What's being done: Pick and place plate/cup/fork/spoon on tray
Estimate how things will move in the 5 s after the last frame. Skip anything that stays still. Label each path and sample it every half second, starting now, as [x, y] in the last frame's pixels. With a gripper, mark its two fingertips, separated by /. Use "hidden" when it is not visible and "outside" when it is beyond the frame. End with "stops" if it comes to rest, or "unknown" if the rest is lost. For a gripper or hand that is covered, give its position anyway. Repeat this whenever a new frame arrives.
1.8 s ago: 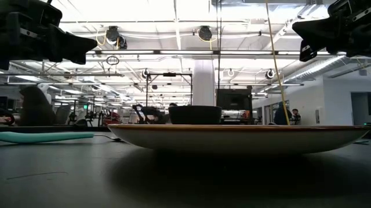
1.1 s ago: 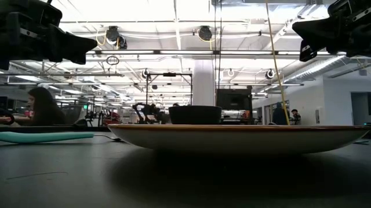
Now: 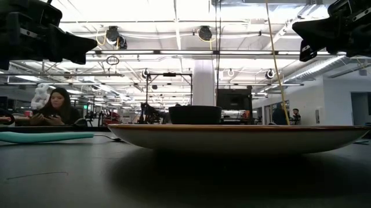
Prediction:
left gripper: [97, 43]/[84, 64] [97, 43]/[84, 64] [97, 43]/[84, 65] [97, 40]/[83, 66] [107, 47]/[76, 72] [130, 48]/[95, 61] [152, 52]/[117, 59] [167, 60]/[136, 61] [173, 72]/[147, 67] [183, 80]/[161, 73] [192, 84]/[178, 79]
right gripper: [292, 26]/[301, 61] [292, 26]/[301, 61] [292, 25]/[301, 60] [292, 25]/[301, 59] [292, 25]/[301, 59] [292, 26]/[301, 59] [292, 27]/[301, 59] [292, 27]/[301, 59] [290, 29]/[301, 60] [289, 31]/[301, 61] [289, 34]/[301, 62]

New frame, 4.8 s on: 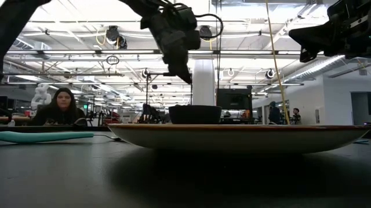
left gripper: [191, 83]/[173, 75] [194, 86]/[185, 84] [195, 91]/[192, 91] [192, 98]/[190, 97] [189, 104]/[188, 102] [188, 108]/[187, 105] [188, 109]/[187, 106] [188, 112]/[187, 109] [189, 114]/[188, 110] [190, 116]/[189, 113] [189, 124]/[187, 119]

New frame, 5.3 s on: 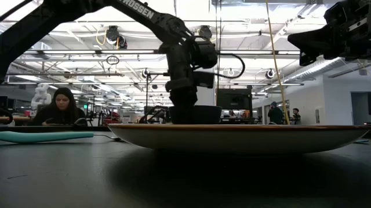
dark ribbed bowl: [195, 120] [195, 120] [195, 120] [195, 120] [195, 120] [196, 119] [199, 118] [199, 119] [197, 104] [202, 91] [208, 85]
left gripper: [188, 128]/[187, 124] [189, 122]/[189, 118] [187, 125]/[187, 120] [194, 117]/[192, 114] [194, 117]/[193, 115] [195, 116]/[194, 115] [195, 114]/[195, 113] [195, 115]/[195, 114] [193, 97]/[192, 97] [196, 80]/[195, 81] [199, 72]/[198, 74]

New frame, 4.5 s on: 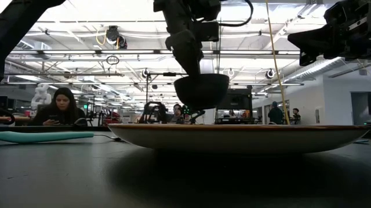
dark ribbed bowl: [202, 91] [208, 85] [213, 80] [214, 79] [213, 78] [215, 72] [220, 62] [222, 60] [226, 57] [223, 67] [216, 75]
left gripper: [196, 80]/[195, 81] [199, 72]/[198, 74] [202, 64]/[201, 66] [202, 63]/[202, 65] [201, 62]/[201, 65] [201, 55]/[201, 58] [205, 45]/[204, 48] [209, 42]/[208, 46] [216, 40]/[215, 44] [215, 52]/[213, 55] [207, 61]/[205, 64]

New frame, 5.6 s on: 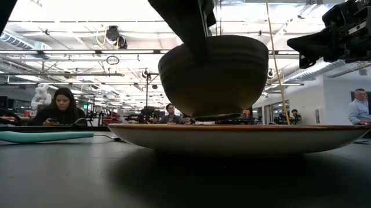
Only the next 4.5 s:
dark ribbed bowl: [213, 77] [205, 94] [204, 98] [203, 102] [205, 103] [204, 103] [202, 104] stops
left gripper: [206, 64]/[205, 66] [195, 82]/[195, 84] [191, 85]/[192, 88] [188, 90]/[189, 92] [187, 90]/[189, 91] [185, 90]/[186, 92] [180, 92]/[181, 94] [179, 94]/[181, 96] [179, 94]/[183, 96] [180, 94]/[186, 95]

